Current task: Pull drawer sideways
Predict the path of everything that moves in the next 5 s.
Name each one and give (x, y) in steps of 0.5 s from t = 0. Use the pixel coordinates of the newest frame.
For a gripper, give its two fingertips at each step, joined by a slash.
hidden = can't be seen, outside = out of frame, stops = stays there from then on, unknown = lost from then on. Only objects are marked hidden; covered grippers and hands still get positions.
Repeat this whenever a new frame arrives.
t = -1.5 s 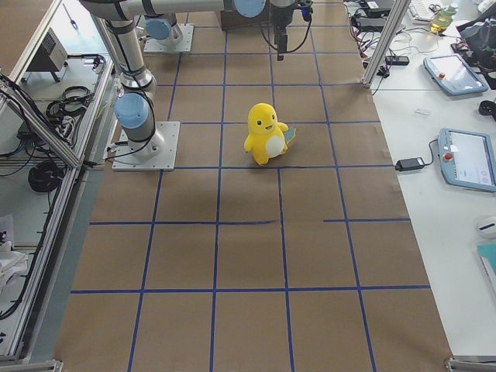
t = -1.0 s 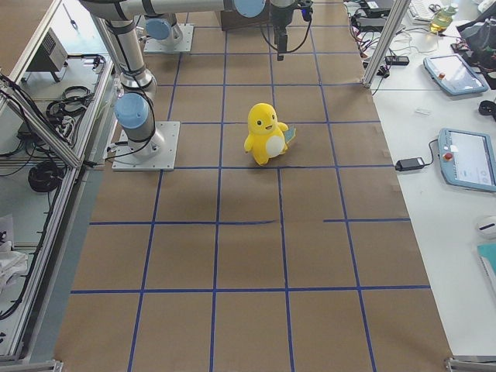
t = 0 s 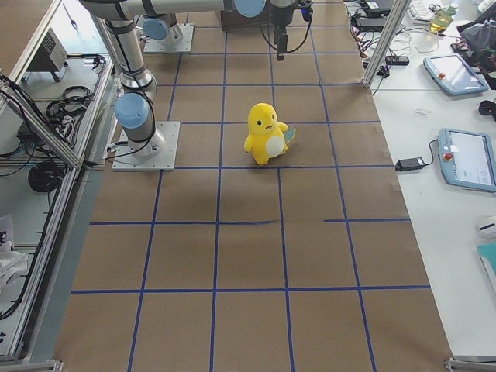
robot's left gripper: outside outside/(273, 9) outside/(263, 14) outside/(256, 15) outside/(253, 12) outside/(258, 6) outside/(260, 7) outside/(261, 4) stops

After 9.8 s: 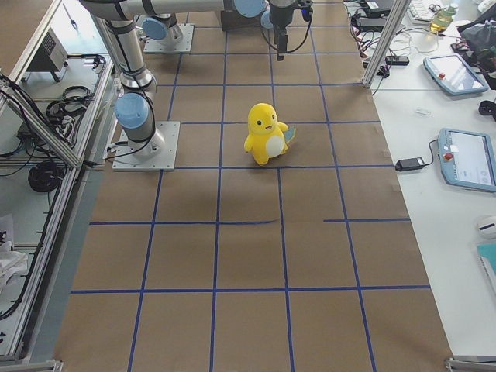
robot's left gripper: outside outside/(259, 0) outside/(261, 1) outside/(262, 3) outside/(263, 4) (265, 2)/(264, 6) (266, 3)/(265, 7) (266, 6)/(265, 10) (266, 6)/(265, 11) outside/(265, 14) outside/(269, 14)

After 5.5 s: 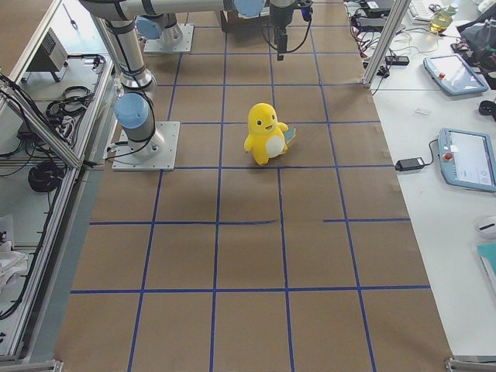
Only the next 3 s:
robot's left gripper: outside/(272, 3) outside outside outside stops

